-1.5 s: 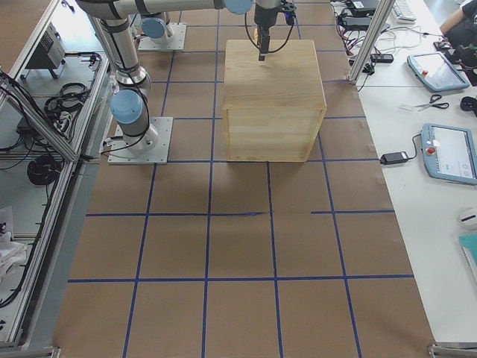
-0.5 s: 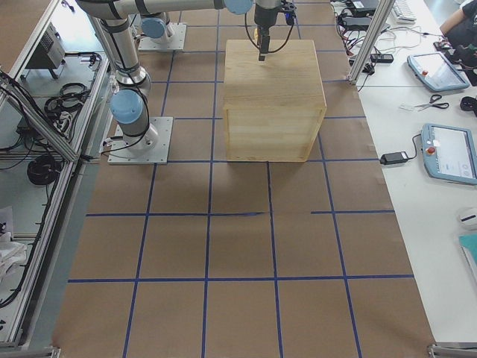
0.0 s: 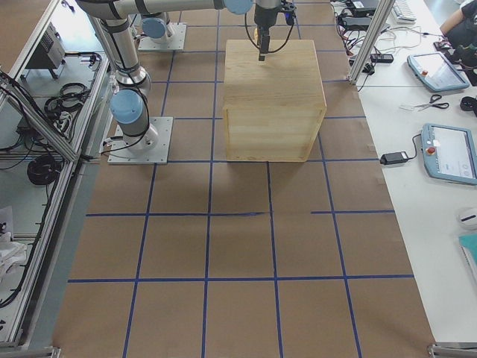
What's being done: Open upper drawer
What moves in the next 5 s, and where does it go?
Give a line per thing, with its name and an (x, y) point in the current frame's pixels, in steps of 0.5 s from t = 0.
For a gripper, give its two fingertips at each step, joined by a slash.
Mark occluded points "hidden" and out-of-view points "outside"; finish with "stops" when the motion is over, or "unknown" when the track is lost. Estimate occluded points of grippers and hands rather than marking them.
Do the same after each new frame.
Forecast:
robot's left gripper: outside outside outside outside (267, 2)/(270, 9) (271, 19)/(274, 25) (271, 33)/(273, 39) (269, 41)/(270, 46) (267, 46)/(268, 52) (266, 49)/(267, 55) (267, 51)/(267, 57)

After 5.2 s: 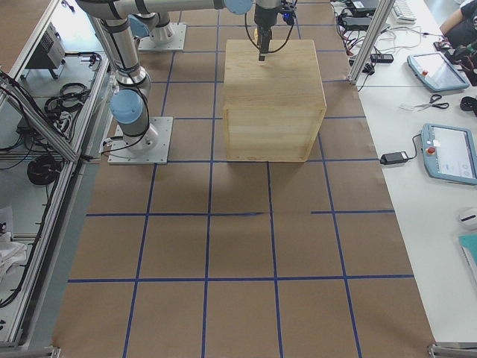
light wooden upper drawer: hidden hidden hidden hidden hidden (270, 65) (270, 63) (269, 60) (269, 57) (269, 54) (269, 51)
robot's left gripper: (267, 51)/(267, 57) (268, 49)/(269, 56) (270, 46)/(270, 54) (271, 44)/(271, 52) (273, 42)/(273, 50) (274, 40)/(275, 48) (275, 37)/(275, 45) (274, 36)/(275, 44) (276, 32)/(276, 41) (276, 30)/(277, 39) (278, 26)/(278, 35)

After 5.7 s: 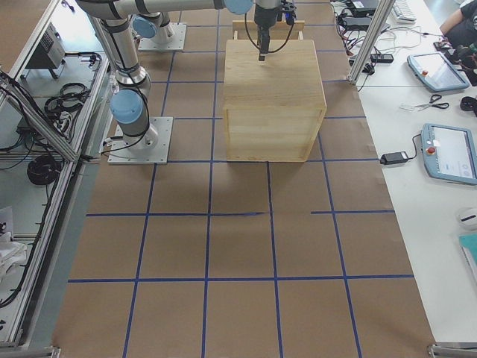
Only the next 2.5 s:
robot's left gripper: (279, 23)/(279, 31) (280, 21)/(280, 29) (278, 14)/(277, 22) outside/(276, 1) outside outside

